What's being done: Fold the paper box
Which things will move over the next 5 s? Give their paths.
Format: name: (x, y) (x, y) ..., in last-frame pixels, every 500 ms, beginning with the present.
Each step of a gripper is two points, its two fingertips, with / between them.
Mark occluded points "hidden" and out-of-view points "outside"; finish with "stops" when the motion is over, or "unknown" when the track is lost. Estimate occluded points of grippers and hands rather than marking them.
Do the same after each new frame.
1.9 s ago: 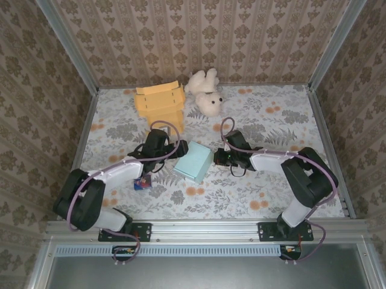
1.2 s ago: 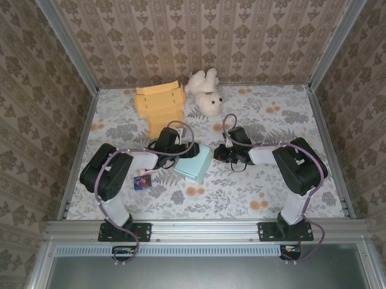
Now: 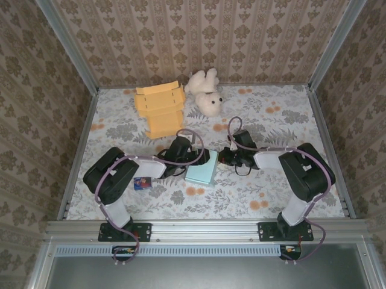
light blue paper box: (202, 167) (202, 167) (202, 167) (202, 167) (202, 167) (206, 167) (211, 166) stops
robot's left gripper: (194, 154)/(207, 154) (176, 154)/(192, 151) (157, 175)/(173, 171) (164, 179)/(180, 176) (181, 173)/(197, 171) (187, 175)/(204, 173) (193, 175)/(210, 175) (180, 165)/(198, 162) (188, 179)/(205, 177) (194, 183)/(209, 181) (197, 181)/(212, 178)
robot's right gripper: (218, 158)/(218, 159) (228, 159)/(228, 159) (233, 172)/(234, 172) (230, 186)/(230, 186) (219, 186)/(219, 186) (211, 187)/(211, 187) (216, 185)/(216, 186) (231, 165)/(236, 165) (224, 145)/(241, 146) (211, 145)/(227, 145) (211, 150)/(226, 149)

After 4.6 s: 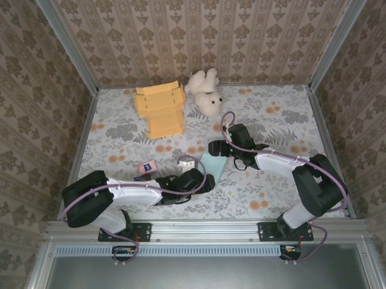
light blue paper box: (211, 166) (210, 165) (208, 164) (220, 149) (244, 134) (251, 135) stops
robot's left gripper: (195, 183)/(211, 180) (196, 180)/(211, 177) (190, 171)/(203, 167) (201, 157)/(215, 155) (227, 138)/(239, 136) (234, 133)/(246, 131) (232, 129)/(245, 128) (215, 128)/(230, 126) (152, 126)/(167, 120) (143, 133)/(155, 126) (146, 127)/(152, 123)
robot's right gripper: (211, 146)/(226, 145) (212, 152)/(226, 151) (216, 159)/(225, 159) (229, 145)/(236, 146) (255, 133)/(262, 136) (263, 135)/(269, 138) (259, 130)/(268, 136) (262, 124)/(272, 130) (239, 134)/(251, 135) (225, 143)/(238, 143) (212, 148)/(223, 145)

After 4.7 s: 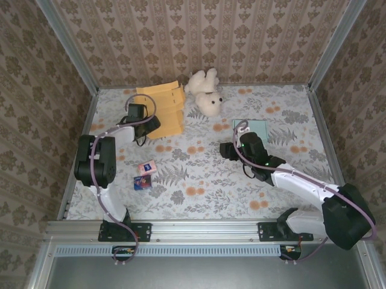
yellow cardboard box blank: (161, 110) (163, 110) (173, 118) (191, 132) (205, 161) (207, 162) (208, 163) (208, 165) (207, 166) stops
robot's left gripper: (144, 130)/(155, 123) (149, 126)/(150, 125) (149, 125)/(149, 125) (165, 147)/(165, 147) (181, 174)/(185, 174) (166, 163)/(179, 159) (173, 150)/(181, 148) (180, 146)/(181, 146) (175, 146)/(175, 146) stops
robot's right gripper: (222, 145)/(234, 143) (209, 149)/(221, 145) (204, 151)/(215, 146) (217, 151)/(230, 146) (227, 156)/(242, 152) (228, 158)/(243, 155) (226, 159)/(241, 156) (212, 160)/(225, 151) (209, 152)/(211, 137) (218, 143)/(219, 132) (220, 142)/(221, 135)

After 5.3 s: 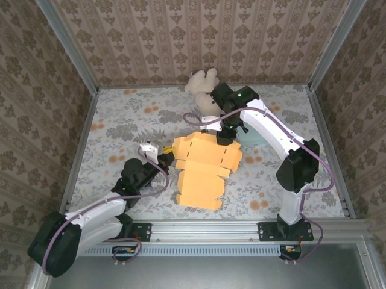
robot's left gripper: (173, 148)/(174, 148) (173, 150)/(173, 150) (173, 150)/(173, 150) (173, 149)/(173, 149) (172, 149)/(172, 149) (165, 141)/(166, 141) (148, 140)/(158, 138) (180, 155)/(185, 156) (170, 150)/(174, 150) (185, 150)/(189, 150) (189, 148)/(193, 148)
robot's right gripper: (221, 143)/(221, 136) (221, 147)/(221, 140) (224, 143)/(225, 135) (222, 143)/(222, 135) (222, 141)/(222, 141) (215, 146)/(215, 146) (217, 146)/(217, 145) (218, 142)/(218, 141) (220, 145)/(220, 145) stops

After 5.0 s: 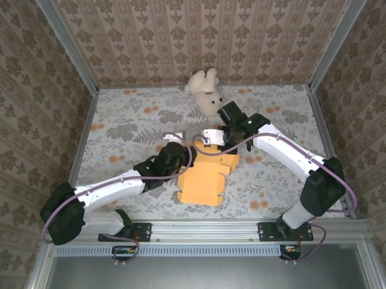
yellow cardboard box blank: (203, 170) (203, 169) (203, 169) (206, 168) (206, 168) (209, 169) (212, 176) (210, 175) (204, 169) stops
robot's left gripper: (189, 148)/(193, 148) (170, 154)/(174, 154) (171, 160)/(174, 159) (191, 159)/(194, 159) (193, 158)/(196, 157) (166, 154)/(172, 153) (161, 157)/(168, 157) (161, 159)/(167, 159) (158, 158)/(165, 157) (160, 158)/(166, 158) (166, 159)/(172, 160)
robot's right gripper: (218, 146)/(218, 146) (217, 146)/(217, 146) (217, 146)/(217, 145) (219, 144)/(219, 144) (220, 143)/(220, 143) (222, 143)/(222, 143) (218, 146)/(218, 145) (214, 145)/(214, 145) (209, 144)/(209, 144) stops

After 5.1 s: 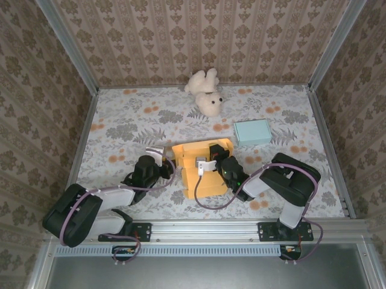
robot's left gripper: (168, 158)/(174, 160) (171, 157)/(176, 159) (174, 158)/(179, 160) (179, 161)/(183, 162) (183, 162)/(185, 163) (174, 154)/(177, 156) (160, 158)/(166, 159) (170, 157)/(177, 160) (175, 157)/(181, 159) (181, 157)/(185, 159) (186, 156)/(190, 158)

